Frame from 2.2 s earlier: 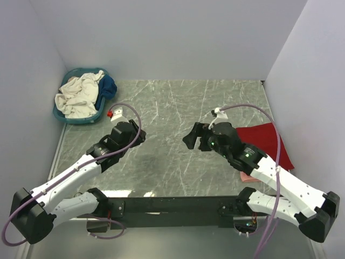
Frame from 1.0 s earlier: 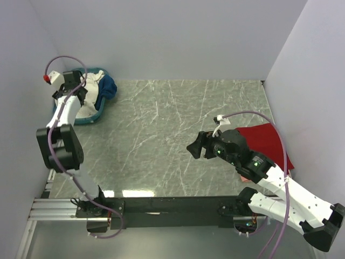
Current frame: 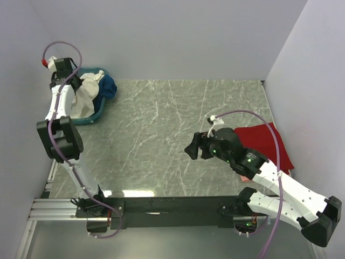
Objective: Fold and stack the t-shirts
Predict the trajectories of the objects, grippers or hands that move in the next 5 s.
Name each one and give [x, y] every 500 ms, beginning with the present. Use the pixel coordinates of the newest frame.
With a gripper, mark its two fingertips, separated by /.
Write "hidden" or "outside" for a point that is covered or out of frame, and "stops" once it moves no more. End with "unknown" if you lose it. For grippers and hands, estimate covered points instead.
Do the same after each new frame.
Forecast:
cream t-shirt: [80, 94] [84, 73] [162, 134] [170, 143] [172, 146] [174, 148] [170, 145] [167, 144] [164, 144] stops
robot's left gripper: [77, 84]/[77, 84] [86, 25]/[86, 25] [164, 67]/[164, 67] [171, 111]/[180, 110] [151, 130]/[161, 126] [146, 146]/[152, 143] [139, 138]/[139, 138] [133, 110]/[133, 110] [133, 120]/[139, 116] [137, 165]/[144, 162] [138, 187]/[148, 185]
robot's right gripper: [185, 149]/[198, 146] [185, 149]/[198, 146] [188, 146]/[201, 144] [191, 148]/[205, 148] [178, 131]/[190, 130] [168, 116]/[177, 114] [200, 129]/[200, 129] [202, 145]/[202, 145] [205, 142]/[212, 144] [198, 155]/[205, 156] [200, 158]/[207, 160]

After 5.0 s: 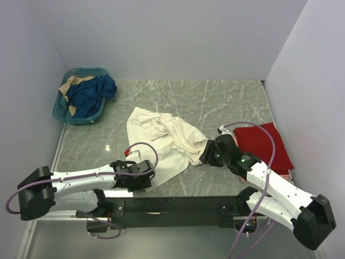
cream t-shirt: [163, 144] [163, 144] [163, 140] [160, 133] [155, 138] [153, 142] [153, 142] [154, 140] [157, 138] [158, 139] [156, 142]
robot's left gripper: [138, 188]/[149, 185] [147, 186]/[154, 185] [137, 164]/[137, 164] [110, 139]/[110, 139] [104, 138]/[104, 138] [107, 140]/[107, 140] [108, 140]/[108, 140] [109, 139]/[109, 139] [104, 132]/[104, 132] [100, 134]/[100, 134] [100, 135]/[100, 135]
robot's right gripper: [200, 158]/[207, 160] [199, 159]/[206, 160] [204, 154]/[204, 154] [209, 142]/[209, 142] [207, 148]/[210, 149] [171, 150]/[175, 148] [170, 160]/[175, 158] [176, 158]/[176, 158] [208, 122]/[208, 122] [212, 157]/[215, 158] [202, 154]/[208, 156]

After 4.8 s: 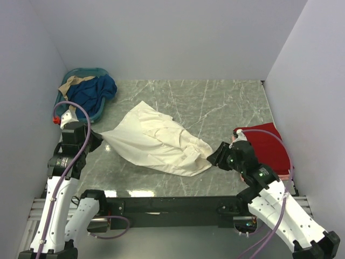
cream t-shirt: [156, 142] [156, 142] [157, 142] [173, 119] [163, 114] [172, 116] [171, 75] [180, 57] [165, 109] [161, 114] [161, 114]
robot's left gripper: [100, 135]/[100, 135] [101, 135]/[101, 135] [104, 134]/[104, 134] [98, 93]/[98, 93] [61, 70]/[61, 70] [81, 55]/[81, 55] [98, 20]/[98, 20] [88, 35]/[88, 35] [104, 118]/[104, 117] [97, 130]/[98, 126] [106, 133]/[107, 129]
robot's right gripper: [207, 158]/[213, 160] [193, 157]/[200, 158] [195, 154]/[195, 154] [215, 101]/[215, 101] [277, 88]/[277, 88] [253, 58]/[253, 58] [236, 12]/[236, 12] [238, 36]/[238, 36] [210, 128]/[213, 131] [208, 142]/[216, 145] [207, 128]/[214, 131]

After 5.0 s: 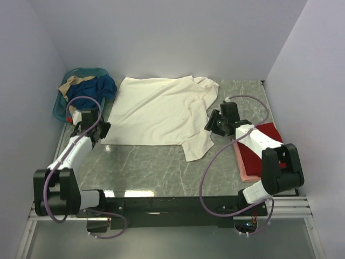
cream t-shirt: [161, 114] [161, 114] [162, 115] [166, 119] [169, 123] [169, 123] stops
robot's left gripper: [107, 129]/[109, 126] [111, 127]/[112, 124] [111, 135]/[112, 132] [107, 138]/[108, 135] [103, 144]/[104, 141] [103, 144]/[105, 141] [105, 143]/[106, 140] [105, 141]/[105, 140] [101, 138]/[101, 138] [99, 147]/[102, 139] [98, 152]/[101, 144]
robot's right gripper: [205, 128]/[212, 131] [204, 134]/[208, 135] [212, 143]/[212, 143] [213, 159]/[213, 159] [216, 153]/[222, 157] [223, 150]/[228, 154] [217, 151]/[221, 155] [220, 155]/[220, 155] [225, 161]/[226, 162] [215, 162]/[221, 166] [209, 163]/[214, 166]

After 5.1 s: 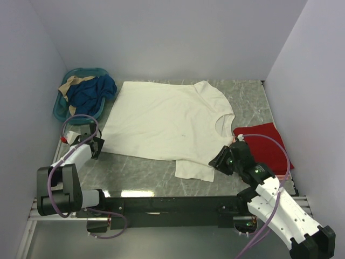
robot's left gripper: [96, 153]/[100, 145] [93, 150]/[95, 146] [95, 148]/[95, 148] [96, 146]/[96, 146] [97, 143]/[97, 143] [96, 143]/[96, 143] [94, 143]/[94, 143] stops
robot's right gripper: [209, 163]/[214, 166] [208, 164]/[213, 166] [207, 169]/[212, 172] [206, 170]/[212, 173] [209, 173]/[215, 177] [209, 177]/[209, 177] [210, 175]/[210, 175] [212, 179]/[212, 179] [209, 177]/[218, 183] [208, 179]/[215, 183] [209, 179]/[214, 182]

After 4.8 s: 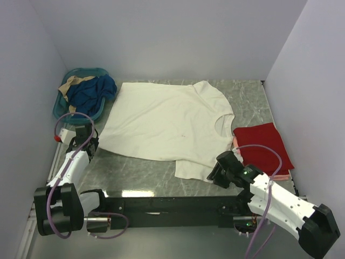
robot's left gripper: [93, 144]/[93, 144] [93, 144]/[93, 144] [92, 144]/[92, 144] [88, 143]/[88, 143] [83, 148]/[83, 148] [91, 140]/[91, 140] [99, 129]/[99, 129] [95, 129]/[95, 129] [95, 128]/[95, 128] [96, 126]/[96, 126] [97, 125]/[98, 124]
robot's right gripper: [208, 178]/[214, 183] [210, 179]/[212, 180] [213, 179]/[213, 179] [217, 176]/[217, 176] [218, 179]/[218, 179] [217, 161]/[217, 161] [218, 137]/[218, 137] [214, 125]/[214, 125] [214, 118]/[214, 118] [215, 116]/[215, 116] [216, 116]/[216, 116]

